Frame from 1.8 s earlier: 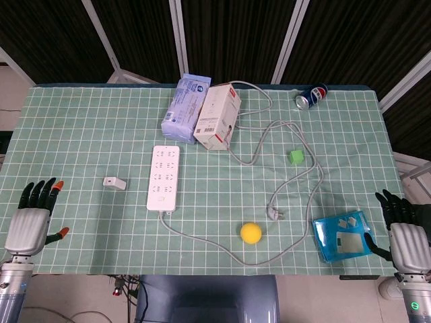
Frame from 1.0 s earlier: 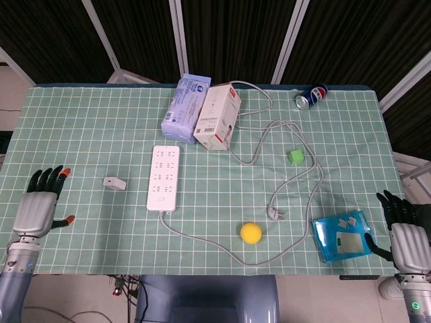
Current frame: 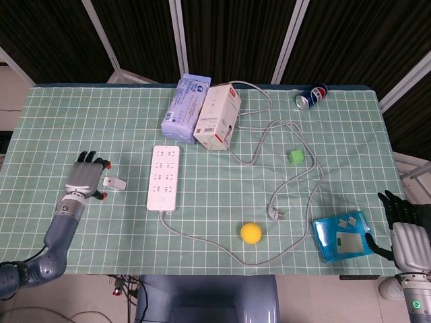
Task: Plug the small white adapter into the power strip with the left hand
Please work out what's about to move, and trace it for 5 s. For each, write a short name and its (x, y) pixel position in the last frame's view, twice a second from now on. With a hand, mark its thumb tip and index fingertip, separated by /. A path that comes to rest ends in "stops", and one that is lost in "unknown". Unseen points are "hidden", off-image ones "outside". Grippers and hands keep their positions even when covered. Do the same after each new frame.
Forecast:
small white adapter: (114, 183) (114, 183) (114, 183) (115, 183) (117, 182) (122, 174) (127, 165) (140, 161) hidden hidden hidden
left hand: (106, 194)/(110, 166) (113, 192)/(117, 170) (116, 192)/(120, 176) (114, 190)/(117, 176) (116, 188)/(119, 175) (121, 180)/(124, 166) (127, 171)/(130, 157) (139, 169)/(143, 155) (148, 173)/(153, 161) (153, 175)/(158, 163) (154, 176)/(159, 164)

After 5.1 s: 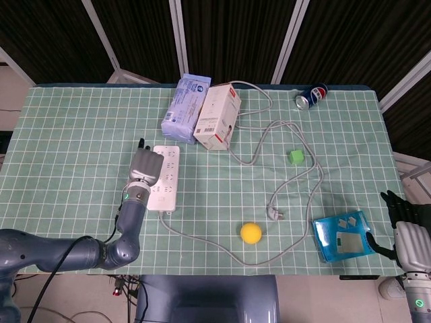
left hand: (154, 176)/(159, 164) (155, 176)/(159, 165) (155, 176)/(160, 165) (157, 177)/(161, 166) (159, 178)/(164, 167) (161, 179)/(166, 168) (162, 180)/(167, 169) (164, 181)/(170, 170) (164, 182)/(169, 170) (165, 182)/(170, 164) (160, 177)/(167, 154)

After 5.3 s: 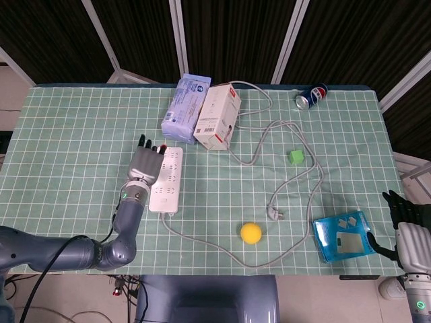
left hand: (156, 174)/(164, 147) (152, 176)/(158, 157) (154, 179)/(157, 171) (170, 178)/(171, 173) (178, 177)/(177, 173) (173, 178)/(172, 175) (174, 179)/(173, 175) (176, 180)/(175, 176) (178, 181)/(177, 177) stops

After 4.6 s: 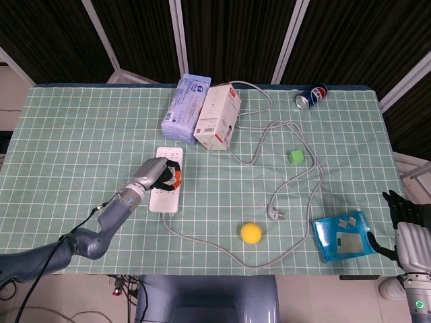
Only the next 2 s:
left hand: (179, 182)/(178, 178) (181, 181)/(181, 178) (181, 179)/(180, 176) (133, 192)/(130, 164) (95, 203)/(90, 154)

